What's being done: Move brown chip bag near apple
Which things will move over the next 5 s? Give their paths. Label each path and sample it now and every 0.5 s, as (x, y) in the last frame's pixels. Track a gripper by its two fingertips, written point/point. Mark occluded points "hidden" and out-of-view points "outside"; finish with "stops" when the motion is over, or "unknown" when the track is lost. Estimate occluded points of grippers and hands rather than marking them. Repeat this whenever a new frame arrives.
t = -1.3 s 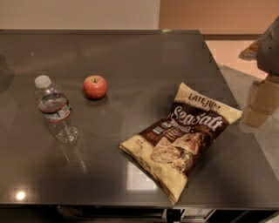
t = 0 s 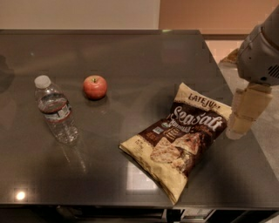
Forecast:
brown chip bag: (180, 139) (180, 139) (180, 139) (180, 139) (180, 136) (176, 130) (166, 116) (156, 103) (147, 94) (141, 88) (138, 84)
robot gripper: (220, 64)/(232, 136) (206, 76)/(228, 145) (192, 87)/(224, 154) (182, 99)/(216, 158) (183, 111)/(204, 149) (183, 114)/(193, 135) (174, 98)/(182, 115) (163, 83)/(170, 97) (154, 75)/(161, 89) (148, 70)/(153, 83) (145, 67)/(150, 79)

